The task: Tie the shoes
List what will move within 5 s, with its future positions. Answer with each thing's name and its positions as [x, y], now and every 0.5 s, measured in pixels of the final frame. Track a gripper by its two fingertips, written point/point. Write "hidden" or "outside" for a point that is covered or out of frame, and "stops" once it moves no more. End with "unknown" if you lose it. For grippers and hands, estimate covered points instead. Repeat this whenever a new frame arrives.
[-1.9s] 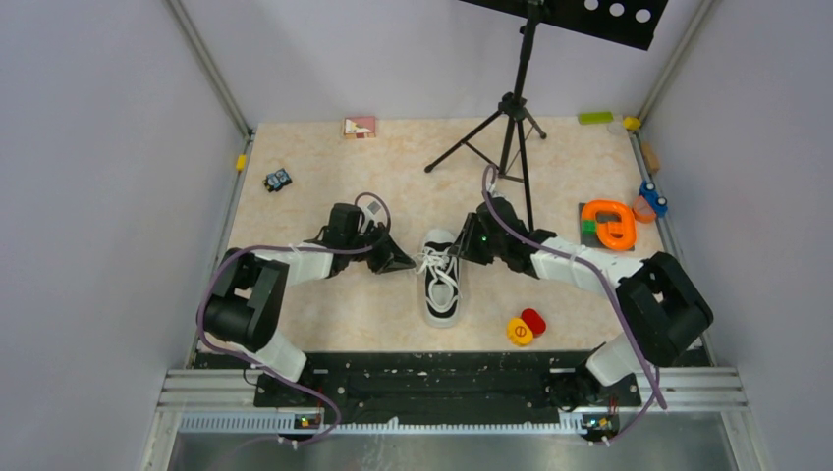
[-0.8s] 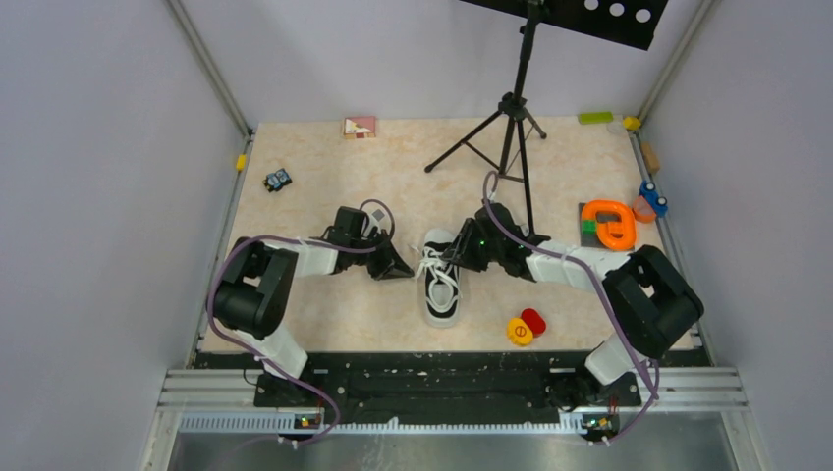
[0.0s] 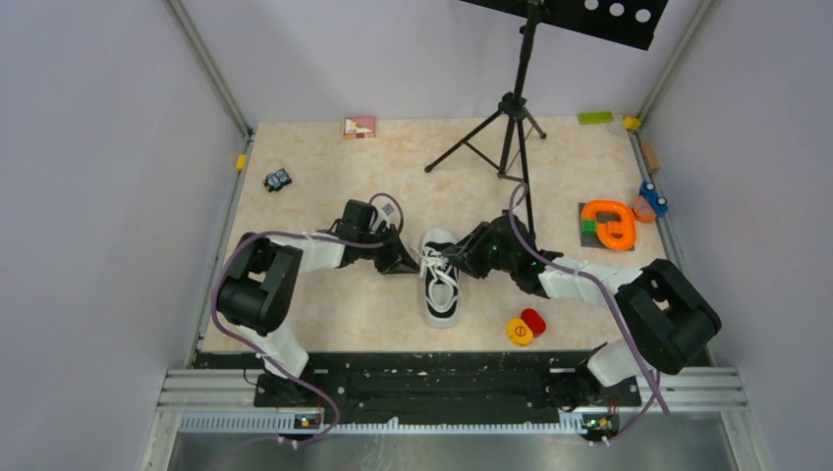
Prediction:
robot's left gripper: [420, 269]/[420, 269] [420, 270]/[420, 270] [421, 268]/[421, 268] [421, 269]/[421, 269] [421, 269]/[421, 269] [417, 265]/[417, 265] [403, 272]/[403, 272] [401, 269]/[401, 269] [394, 267]/[394, 267] [400, 265]/[406, 262] [413, 262]/[424, 254]
robot's right gripper: [444, 252]/[450, 260] [444, 249]/[450, 258] [440, 250]/[445, 258] [444, 255]/[444, 255] [449, 247]/[449, 247] [455, 249]/[455, 249] [465, 250]/[465, 250] [477, 246]/[477, 246] stops

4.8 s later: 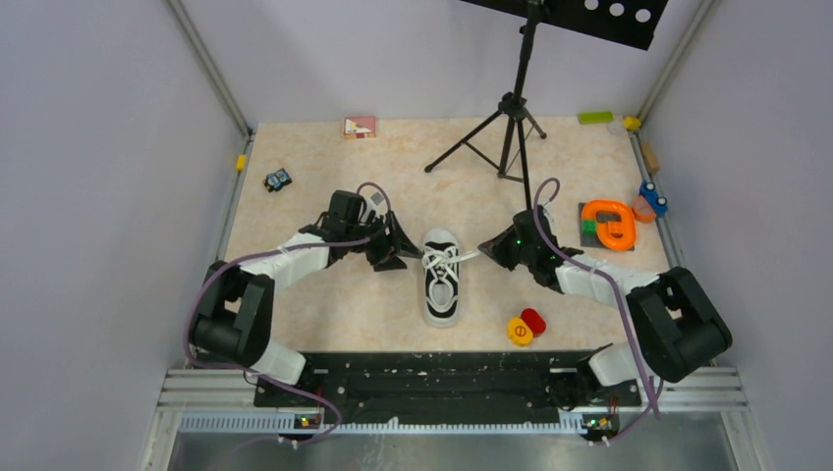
robot's left gripper: [408, 265]/[422, 255] [424, 262]/[425, 261] [417, 258]/[417, 258] [401, 273]/[401, 273] [405, 272]/[405, 272] stops
robot's right gripper: [482, 246]/[482, 246] [481, 246]/[481, 246] [481, 246]/[481, 246] [483, 247]/[483, 247] [476, 241]/[484, 249] [451, 244]/[462, 251] [435, 268]/[445, 272] [437, 271]/[437, 271] [422, 264]/[422, 264] [414, 268]/[414, 268] [404, 267]/[407, 268]

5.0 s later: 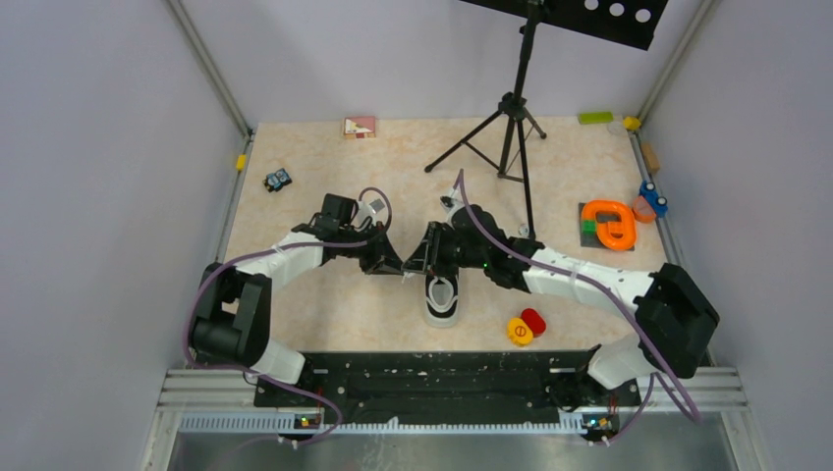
robot's right gripper: [403, 267]/[409, 268] [451, 240]/[454, 241] [444, 250]/[453, 253] [439, 251]/[448, 255] [437, 247]/[442, 250] [447, 254]/[447, 254] [460, 254]/[460, 254] [472, 249]/[472, 249] [461, 245]/[470, 250] [428, 239]/[440, 241] [433, 246]/[446, 248]

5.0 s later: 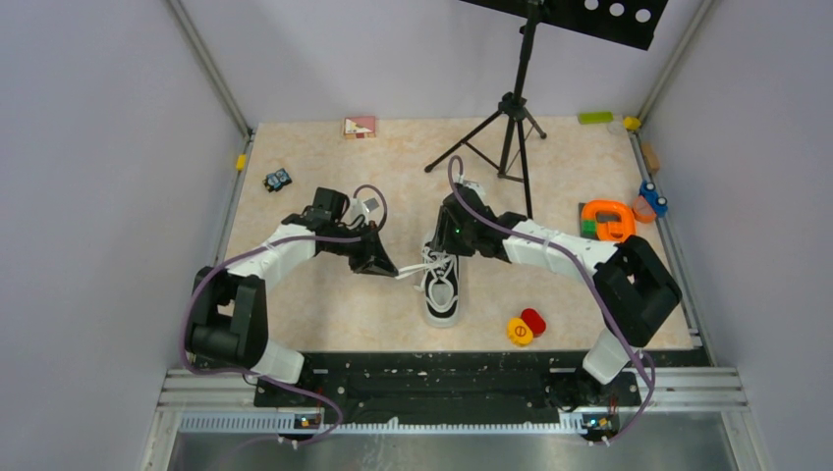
robot's left gripper: [397, 273]/[397, 273] [398, 273]/[398, 273] [399, 273]/[399, 273] [399, 272]/[399, 272] [397, 275]/[397, 275] [395, 279]/[395, 279] [413, 263]/[426, 255] [428, 264]/[431, 260] [423, 256]/[423, 256] [408, 272]/[408, 272] [402, 269]/[411, 264]
robot's right gripper: [433, 246]/[446, 248] [436, 254]/[446, 256] [440, 255]/[441, 255] [454, 253]/[454, 253] [467, 257]/[467, 257] [472, 253]/[472, 253] [472, 253]/[472, 253] [471, 253]/[471, 253] [475, 253]/[475, 253] [478, 254]/[478, 254] [481, 256]/[481, 256]

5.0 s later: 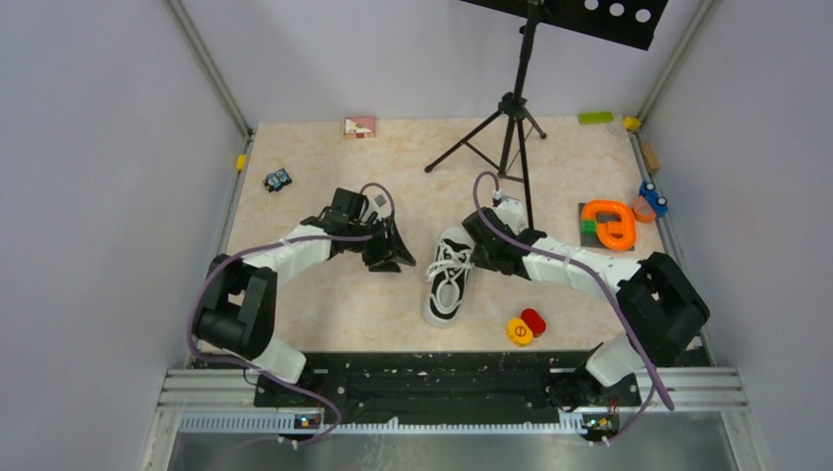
robot's left gripper: [402, 269]/[415, 263] [421, 272]/[432, 265] [439, 261]/[439, 261] [425, 259]/[425, 259] [414, 269]/[414, 269] [411, 265]/[411, 265] [411, 272]/[411, 272] [413, 269]/[413, 269] stops
robot's right gripper: [481, 256]/[481, 256] [480, 255]/[480, 255] [481, 255]/[481, 255] [483, 253]/[483, 253] [484, 254]/[484, 254] [483, 253]/[483, 253] [480, 253]/[493, 256] [454, 233]/[470, 235] [486, 265]/[499, 267] [450, 227]/[464, 228] [450, 244]/[450, 244]

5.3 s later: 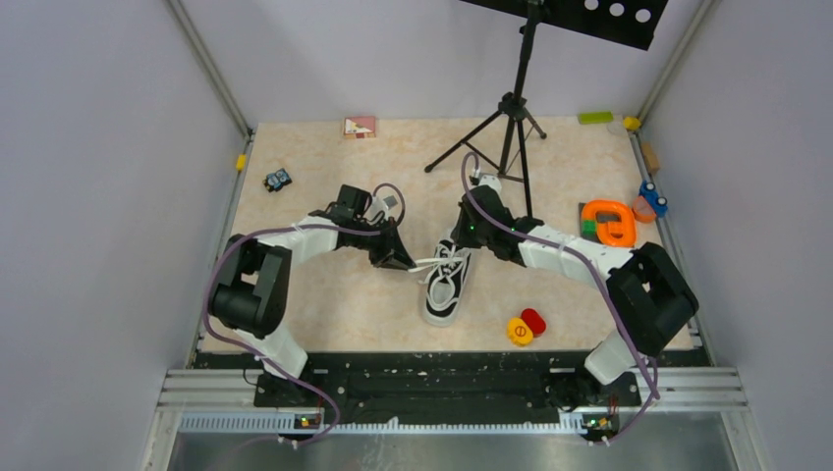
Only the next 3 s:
robot's left gripper: [415, 267]/[415, 267] [416, 268]/[416, 268] [416, 268]/[416, 268] [416, 267]/[416, 267] [401, 238]/[417, 232] [358, 195]/[377, 194] [361, 213]/[379, 209]
robot's right gripper: [453, 234]/[453, 234] [457, 232]/[457, 232] [469, 231]/[469, 231] [472, 232]/[472, 232] [474, 211]/[502, 218] [560, 220]/[603, 236] [572, 244]/[616, 262]

